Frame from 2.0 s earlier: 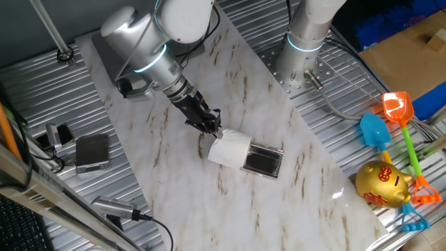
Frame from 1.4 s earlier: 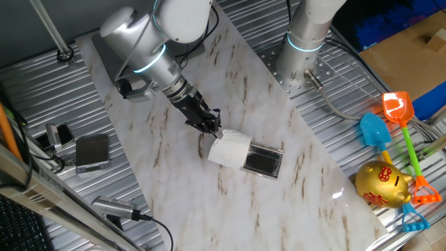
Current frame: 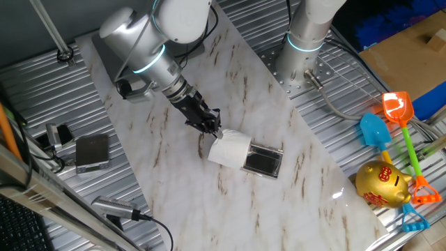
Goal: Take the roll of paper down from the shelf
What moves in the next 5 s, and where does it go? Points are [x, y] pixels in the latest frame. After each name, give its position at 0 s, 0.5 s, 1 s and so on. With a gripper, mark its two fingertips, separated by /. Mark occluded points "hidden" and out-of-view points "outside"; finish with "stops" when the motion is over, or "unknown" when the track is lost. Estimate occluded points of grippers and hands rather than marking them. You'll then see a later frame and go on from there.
white paper roll: [229, 149] [230, 149] [232, 149] [235, 149] [238, 150] [241, 152] [244, 152] [245, 153] [248, 154] [250, 154] [253, 155]
gripper: [221, 136]/[220, 136] [221, 136]/[220, 136] [224, 136]/[223, 136] [226, 136]/[225, 136] [229, 137]/[228, 137] [232, 138]/[231, 138] [234, 139]/[233, 139] [237, 139]/[236, 139] [240, 141]/[239, 141] [242, 141]/[240, 141] [245, 143]/[244, 143]

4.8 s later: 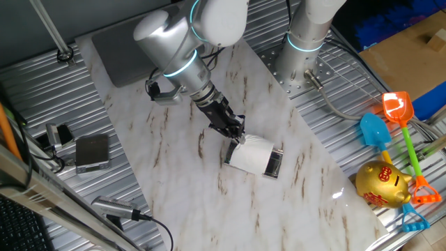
gripper: [243, 141]/[242, 141] [246, 143]/[245, 143] [248, 144]/[246, 144] [248, 145]/[247, 144] [248, 145]/[247, 145] [248, 145]/[247, 145] [254, 143]/[239, 143] [256, 142]/[235, 142] [250, 141]/[229, 142] [228, 138]/[211, 139] [208, 132]/[196, 134]

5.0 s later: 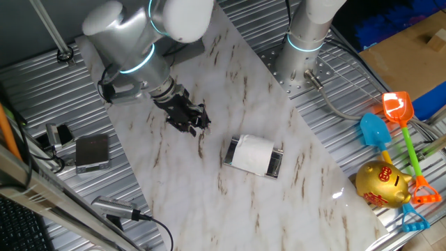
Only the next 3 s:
gripper: [208, 132]/[195, 134] [203, 132]/[199, 133] [200, 133]/[200, 133] [189, 122]/[189, 122] [179, 115]/[179, 115] [178, 114]/[178, 114] [162, 107]/[162, 107]

